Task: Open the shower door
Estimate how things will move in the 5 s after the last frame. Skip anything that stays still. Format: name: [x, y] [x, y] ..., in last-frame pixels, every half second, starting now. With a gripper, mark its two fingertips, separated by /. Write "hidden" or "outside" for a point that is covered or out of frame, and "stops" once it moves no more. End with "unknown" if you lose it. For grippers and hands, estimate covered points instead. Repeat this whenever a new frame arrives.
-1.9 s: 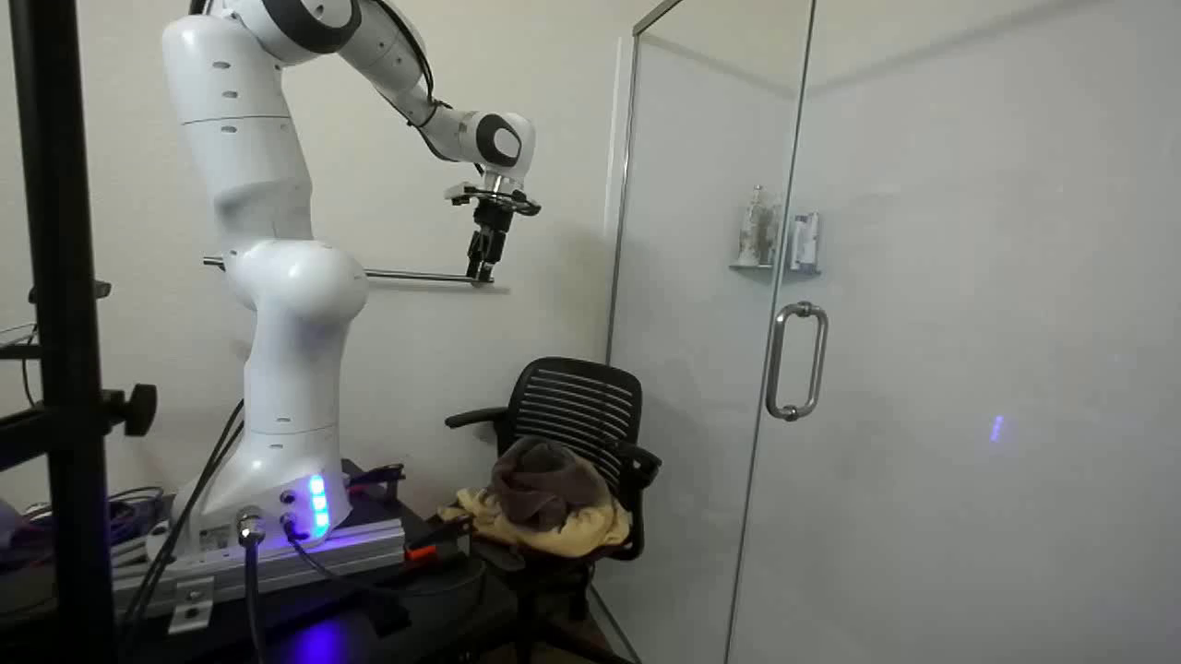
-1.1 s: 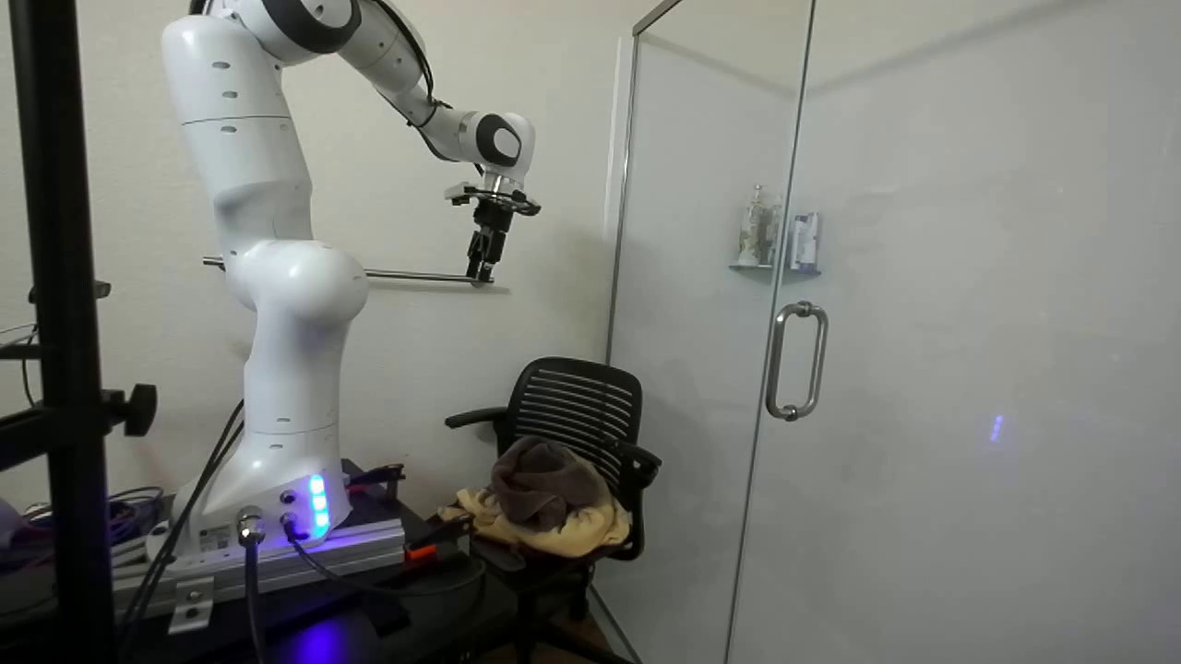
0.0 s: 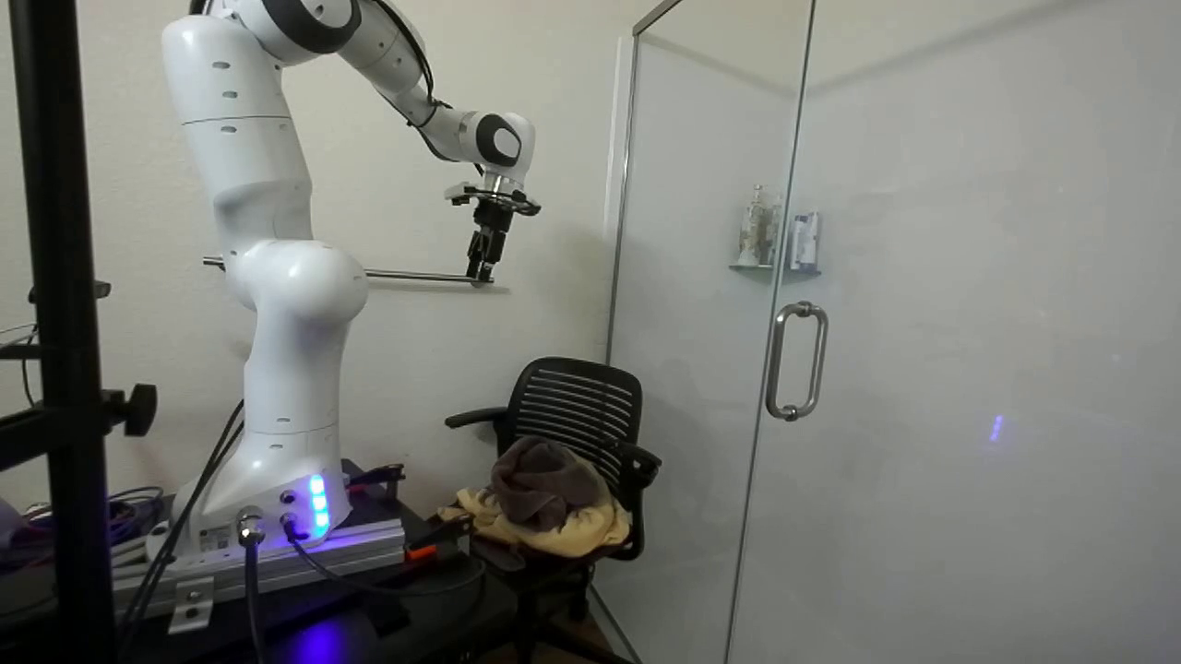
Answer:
gripper: [485, 281]/[473, 278] [530, 287]/[513, 288] [619, 292]/[599, 297] [667, 289]/[649, 294] [690, 292]/[677, 300] [742, 308]/[738, 316] [746, 313]/[744, 321] [773, 319]/[776, 324] [787, 327]/[791, 331] stops

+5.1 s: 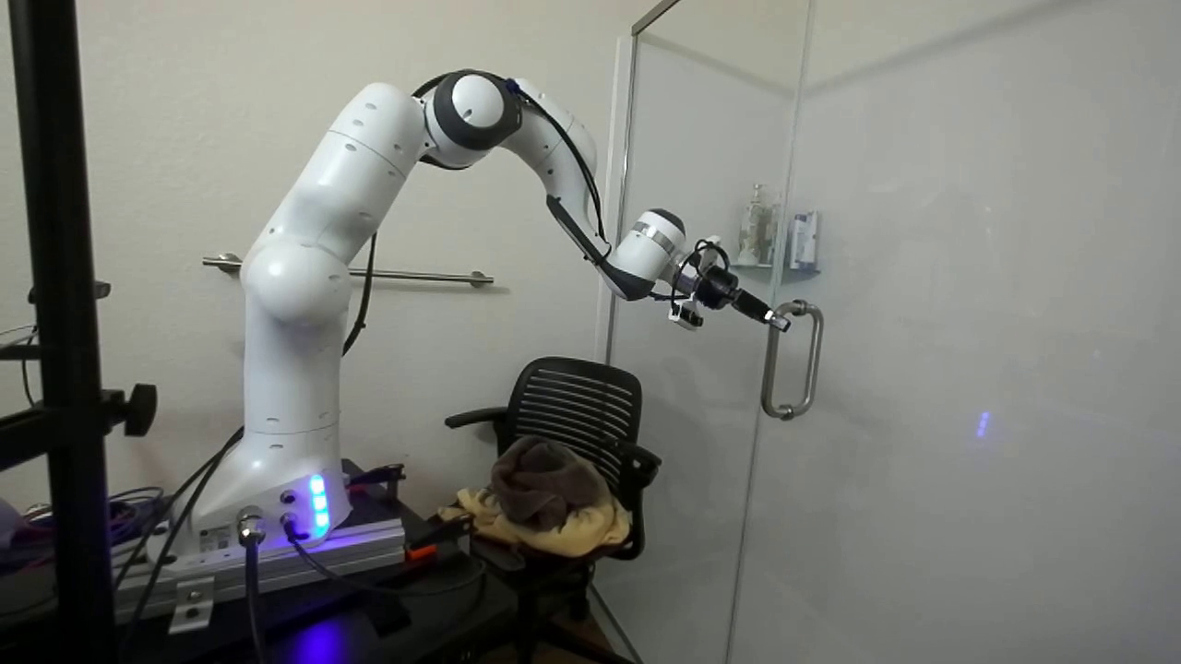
glass shower door: [971, 339] [962, 339] [953, 339] [943, 339] stops
gripper: [784, 328]/[785, 330] [773, 327]/[774, 329] [750, 327]/[751, 330] [727, 327]/[729, 331] [718, 328]/[719, 331] [710, 330]/[710, 338] [706, 353]/[700, 358] stops

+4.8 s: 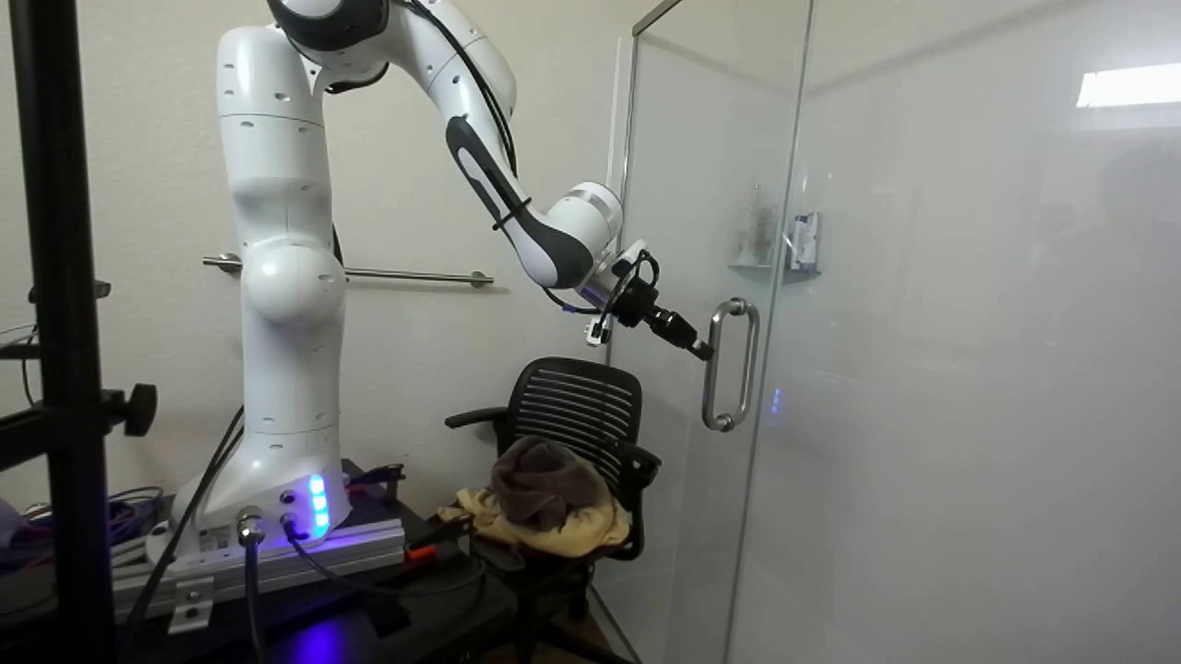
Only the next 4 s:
glass shower door: [941, 339] [933, 339] [925, 339] [917, 339] [908, 339] [899, 339] stops
gripper: [707, 358]/[703, 358] [704, 359]/[700, 359] [687, 361]/[684, 360] [670, 363]/[668, 363] [655, 367]/[652, 366] [644, 371]/[641, 369] [663, 354]/[657, 349] [663, 358]/[652, 348] [613, 387]/[595, 369]

